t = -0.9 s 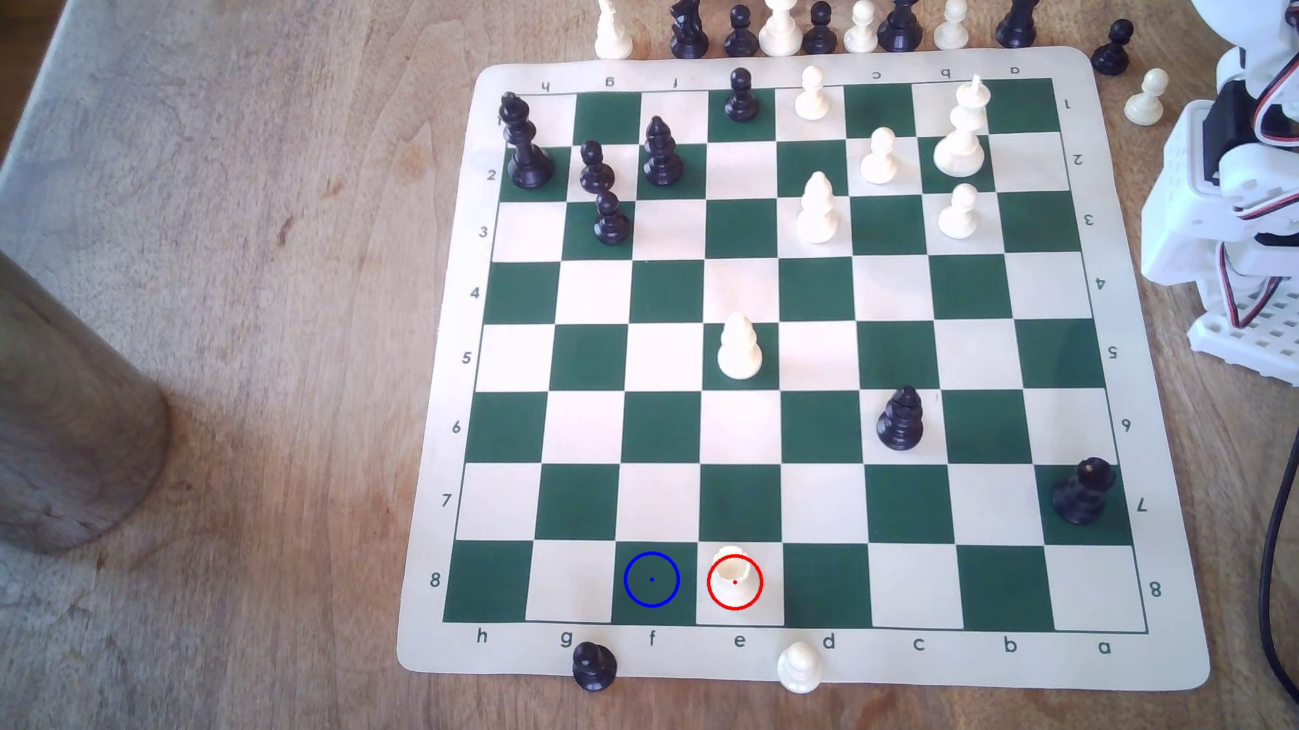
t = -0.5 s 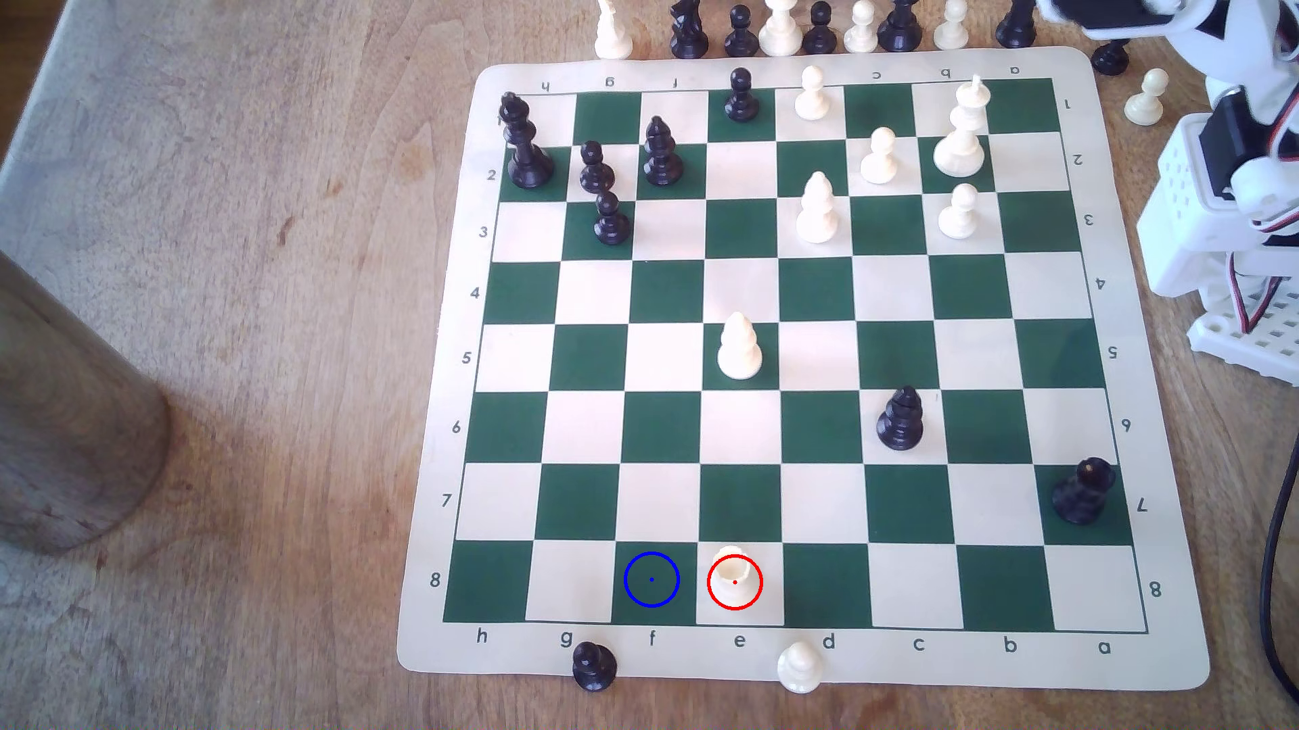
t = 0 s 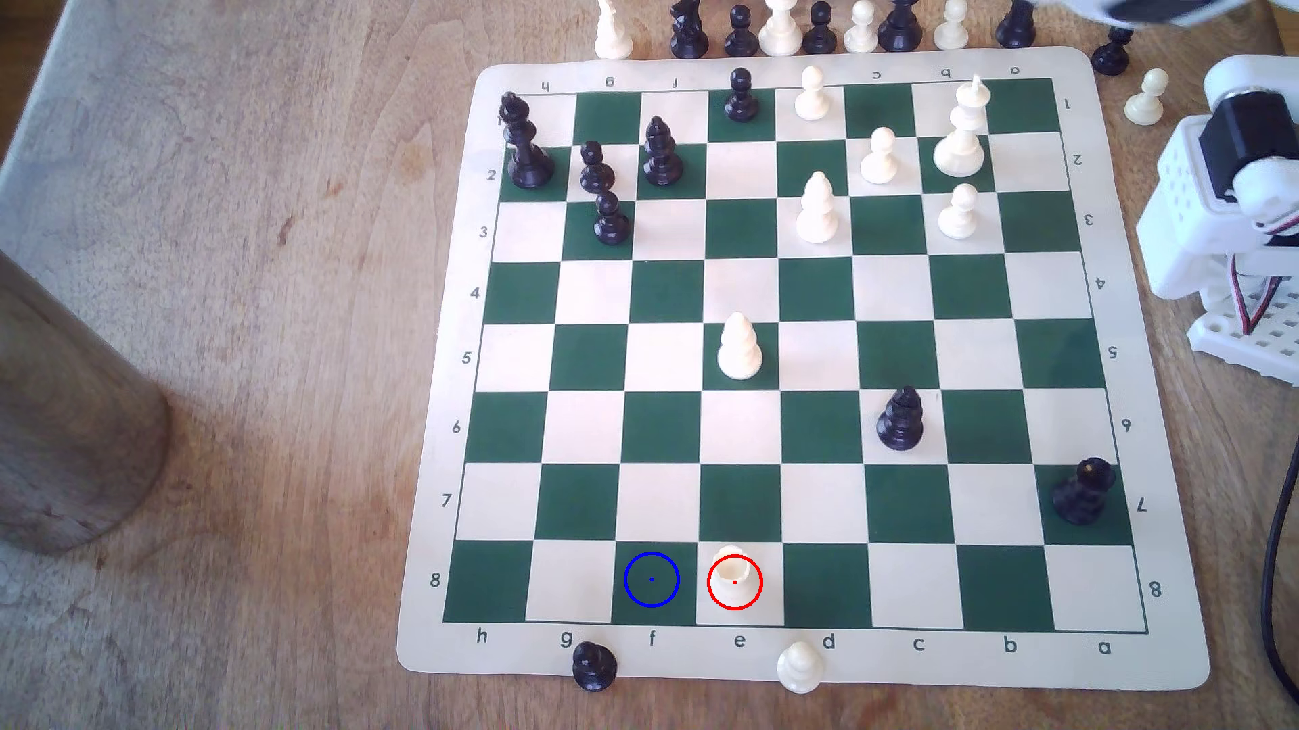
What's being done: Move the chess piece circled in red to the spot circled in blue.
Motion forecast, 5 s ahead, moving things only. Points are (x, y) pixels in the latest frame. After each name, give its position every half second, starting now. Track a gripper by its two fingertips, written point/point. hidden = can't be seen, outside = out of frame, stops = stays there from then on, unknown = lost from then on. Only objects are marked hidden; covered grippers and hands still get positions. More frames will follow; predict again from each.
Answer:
white chess piece: (733, 576) (733, 576) (733, 576) (733, 576) (733, 576) (733, 576) (733, 576) (733, 576) (707, 568) (675, 558) (644, 547)
gripper: outside (848, 221)/(805, 141) (840, 392)/(802, 332) (782, 475)/(753, 419) (778, 543)/(757, 500) (756, 584)/(733, 537) (731, 583)/(711, 535) (717, 591)/(700, 544) (732, 601)/(725, 584) (698, 564)/(692, 547) (631, 561)/(626, 544)

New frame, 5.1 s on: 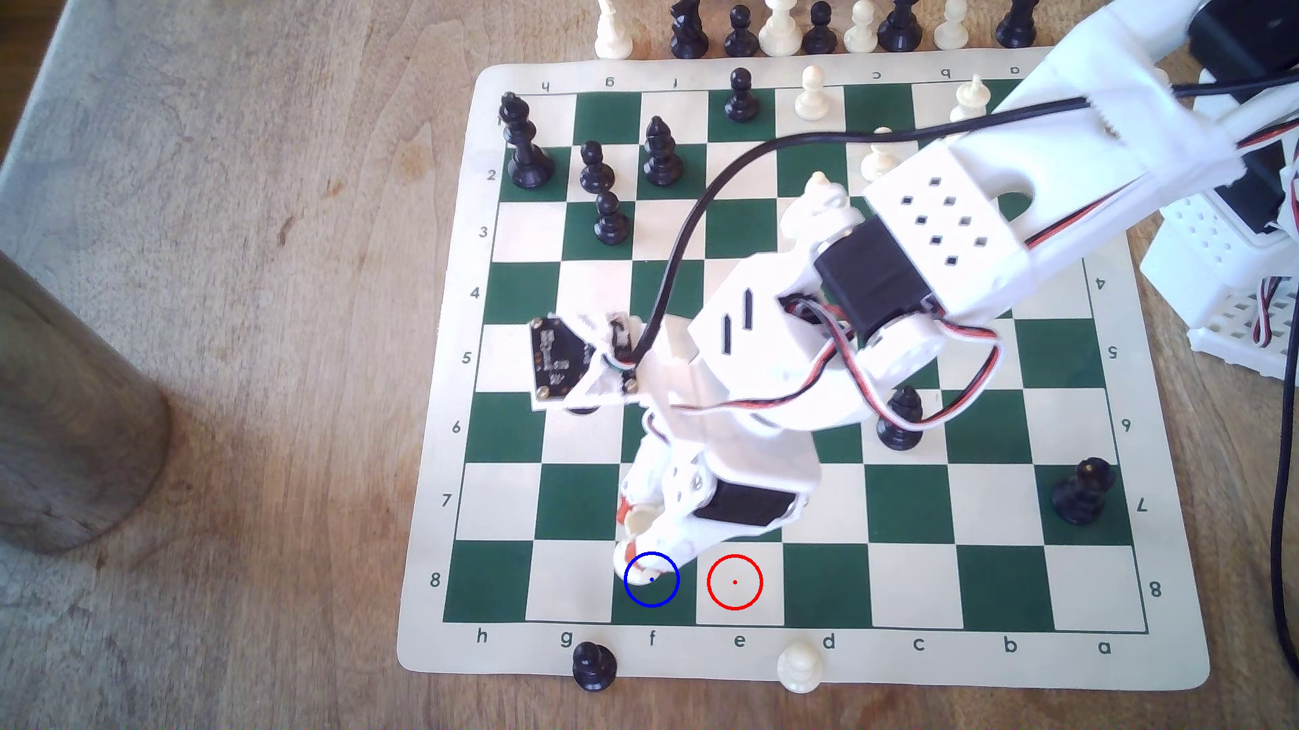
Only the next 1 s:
gripper: (633, 571)/(628, 553) (646, 584)/(641, 567) (651, 592)/(637, 540)

